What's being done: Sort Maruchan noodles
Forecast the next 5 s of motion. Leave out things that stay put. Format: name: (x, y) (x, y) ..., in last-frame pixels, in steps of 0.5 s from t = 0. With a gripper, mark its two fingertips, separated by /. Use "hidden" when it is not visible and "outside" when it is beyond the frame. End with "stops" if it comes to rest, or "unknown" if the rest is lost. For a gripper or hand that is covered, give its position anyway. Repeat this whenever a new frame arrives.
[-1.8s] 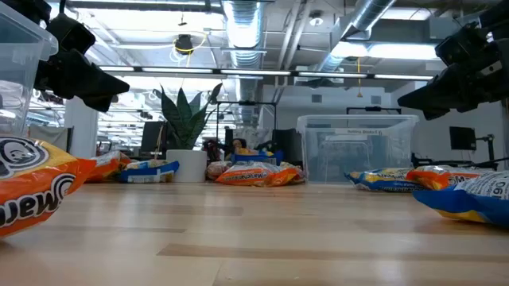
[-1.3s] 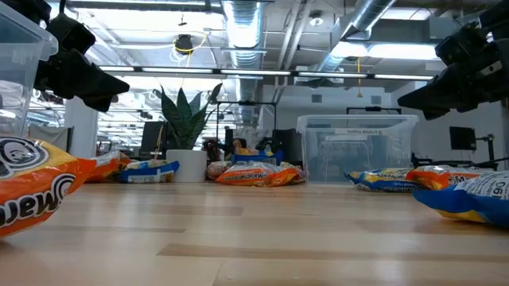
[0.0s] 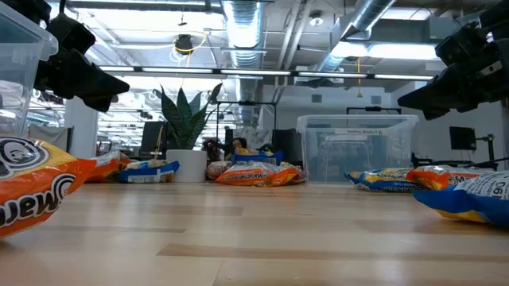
orange Maruchan noodle packet: (452, 179) (452, 179) (452, 179) (452, 179) (452, 179) (452, 179) (452, 179) (455, 179) (459, 178) (443, 169) (410, 154)
robot's right gripper: (401, 105)/(400, 106) (401, 105)/(400, 106) (401, 105)/(400, 106) (401, 105)/(400, 106) (392, 68)/(391, 71) (361, 23)/(360, 29) (445, 127)/(453, 133) (439, 174)/(449, 170) (449, 188)/(450, 187) (405, 120)/(405, 120) (334, 47)/(334, 47)

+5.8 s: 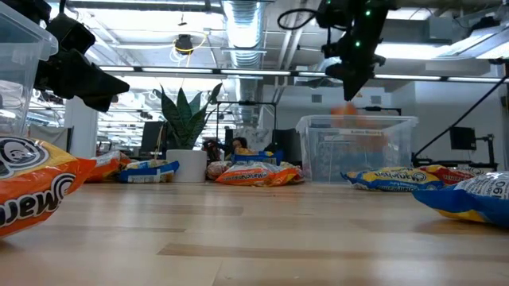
orange Maruchan noodle packet: (358, 129) (352, 145) (347, 162) (343, 175) stops
orange Maruchan noodle packet: (105, 167) (105, 167) (105, 167) (105, 167) (105, 167) (105, 167) (105, 168) (109, 162) (128, 127) (161, 85) (199, 71)
robot's left gripper: (126, 86)/(126, 86) (126, 87)/(126, 87) (126, 86)/(126, 86) (136, 67)/(136, 67) (117, 114)/(125, 112) (104, 134)/(121, 137) (105, 151)/(123, 155) (117, 153)/(118, 153) (136, 100)/(136, 100) (186, 55)/(186, 55) (214, 36)/(214, 36)
robot's right gripper: (347, 101)/(349, 99) (335, 87)/(342, 87) (321, 56)/(322, 69) (330, 87)/(332, 95) (322, 81)/(326, 91) (322, 81)/(326, 91) (322, 81)/(326, 91) (322, 81)/(326, 91) (322, 79)/(326, 90) (305, 32)/(302, 48) (257, 40)/(260, 51)

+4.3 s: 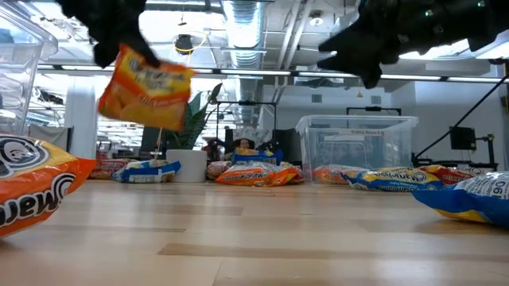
orange Maruchan noodle packet: (146, 91) (184, 77) (198, 112) (185, 178) (185, 178) (193, 179) (228, 179) (280, 140) (317, 97) (348, 110) (364, 154)
robot's left gripper: (162, 63)/(162, 63) (212, 44)/(212, 44) (214, 34)/(214, 34) (202, 36)/(202, 36) (170, 23)/(170, 23) outside (146, 0)/outside (145, 7)/(145, 7) stops
robot's right gripper: (317, 48)/(316, 64) (266, 38)/(266, 49) (249, 30)/(254, 42) (243, 95)/(244, 109) (201, 134)/(219, 148) (209, 166)/(234, 173) (237, 190)/(240, 190) (298, 137)/(299, 137) (324, 67)/(325, 67) (350, 95)/(354, 95) (355, 86)/(369, 87)

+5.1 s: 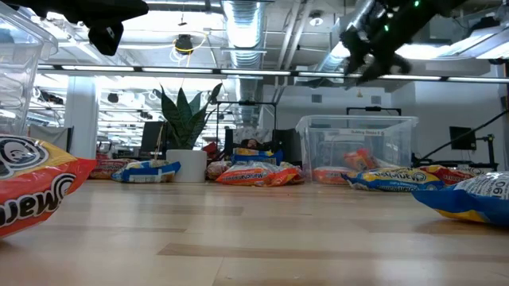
orange Maruchan noodle packet: (257, 175) (257, 175) (257, 175) (257, 175) (242, 135) (277, 84) (331, 88) (335, 105) (339, 123) (343, 143) (344, 147)
robot's left gripper: (147, 9)/(147, 9) (147, 7)/(147, 7) (147, 8)/(147, 8) (147, 9)/(147, 9) (148, 10)/(148, 10) (147, 15)/(147, 15) (148, 17)/(148, 17) (148, 19)/(148, 19) (148, 21)/(148, 21) (147, 23)/(147, 23) (153, 37)/(153, 37)
robot's right gripper: (340, 76)/(354, 81) (258, 89)/(268, 97) (243, 163)/(254, 156) (257, 179)/(266, 169) (243, 128)/(243, 128) (287, 51)/(287, 51) (350, 68)/(350, 67) (345, 87)/(345, 87) (337, 93)/(341, 91) (322, 88)/(332, 87) (355, 64)/(359, 62)

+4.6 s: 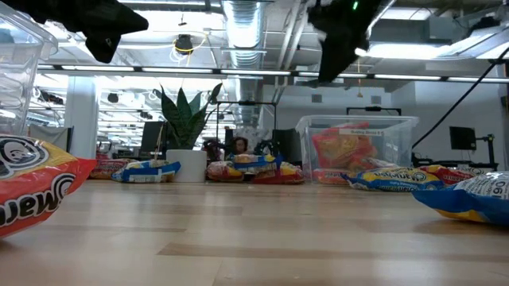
orange Maruchan noodle packet: (33, 183) (33, 183) (33, 183) (33, 183) (33, 183) (35, 188) (37, 197) (103, 154) (243, 176) stops
robot's left gripper: (147, 24)/(147, 24) (162, 45)/(162, 45) (175, 46)/(173, 39) (159, 41)/(158, 39) (164, 50)/(164, 50) stops
robot's right gripper: (320, 81)/(329, 81) (364, 63)/(369, 62) (356, 28)/(357, 46) outside/(229, 38) (78, 45)/(78, 47) outside (18, 141)/(18, 141) (214, 238)/(214, 238) (312, 166)/(312, 166) (301, 112)/(300, 113) (275, 145)/(272, 149)

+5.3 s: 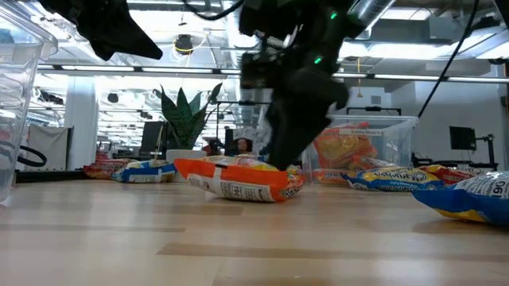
orange Maruchan noodle packet: (241, 179) (271, 172) (301, 162) (327, 144) (353, 125) (365, 124) (368, 135) (371, 144) stops
robot's left gripper: (162, 53)/(162, 53) (162, 52)/(162, 52) (135, 32)/(135, 32) (134, 29)/(134, 29) (134, 31)/(134, 31) (134, 31)/(134, 31) (134, 31)/(134, 31) (133, 32)/(133, 32) (133, 36)/(133, 36) (149, 73)/(149, 73) (167, 106)/(167, 106)
robot's right gripper: (277, 172)/(269, 170) (287, 194)/(282, 188) (318, 160)/(318, 160) (342, 65)/(342, 64) (372, 105)/(373, 105) (370, 114)/(375, 113) (363, 83)/(378, 84) (313, 43)/(319, 53) (350, 109)/(355, 113) (324, 93)/(330, 102) (317, 84)/(323, 94)

